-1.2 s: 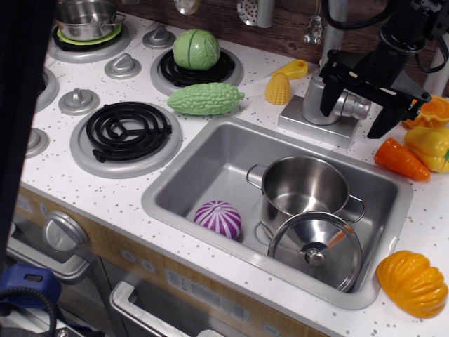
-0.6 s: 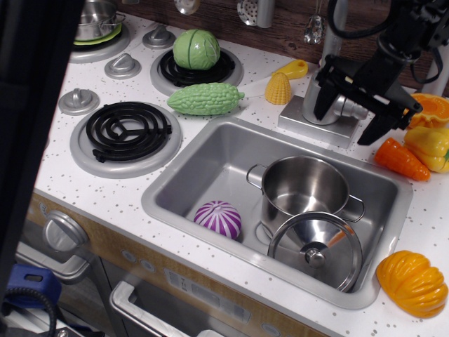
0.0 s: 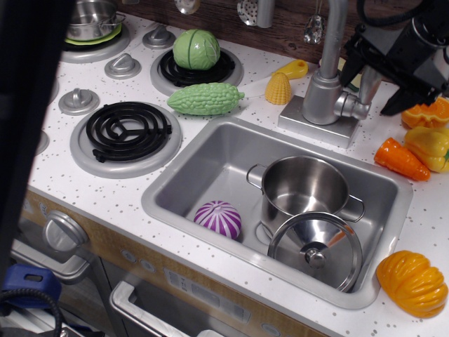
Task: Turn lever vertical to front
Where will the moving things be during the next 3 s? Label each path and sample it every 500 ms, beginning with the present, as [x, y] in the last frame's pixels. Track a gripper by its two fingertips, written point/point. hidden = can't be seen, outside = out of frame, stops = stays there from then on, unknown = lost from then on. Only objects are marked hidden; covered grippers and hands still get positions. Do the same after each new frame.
gray faucet lever: [367, 91] [367, 91] [367, 91] [366, 93] [362, 101] [359, 111] [356, 118]
black robot gripper: [342, 86]/[384, 114] [336, 74]/[377, 103] [343, 67]/[381, 92] [351, 74]/[382, 92] [352, 93]/[375, 104] [346, 113]/[368, 121] [340, 129]/[365, 136]

